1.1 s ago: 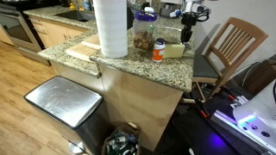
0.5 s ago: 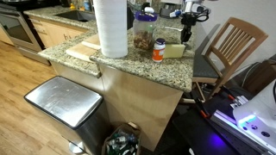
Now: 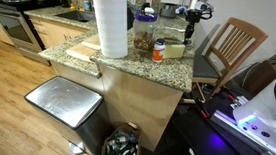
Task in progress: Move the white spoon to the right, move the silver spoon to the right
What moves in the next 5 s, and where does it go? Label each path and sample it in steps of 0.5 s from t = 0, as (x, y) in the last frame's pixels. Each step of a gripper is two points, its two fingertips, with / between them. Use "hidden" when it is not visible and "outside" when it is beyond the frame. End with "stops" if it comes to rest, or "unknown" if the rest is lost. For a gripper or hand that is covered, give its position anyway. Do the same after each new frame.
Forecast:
silver spoon: (180, 41) (188, 35) (185, 28) (183, 24) (180, 25) (177, 25) (176, 23) (178, 18) (177, 20) (176, 25) (175, 26)
gripper: (184, 44)/(184, 44) (195, 42)/(195, 42) (191, 29)/(191, 29) (189, 29)/(189, 28) (183, 30)/(184, 30) (183, 30)/(183, 29) (179, 30)/(180, 29) (184, 21)/(184, 20) (181, 26)/(181, 26) (180, 29)/(180, 28) (179, 29)/(182, 25)

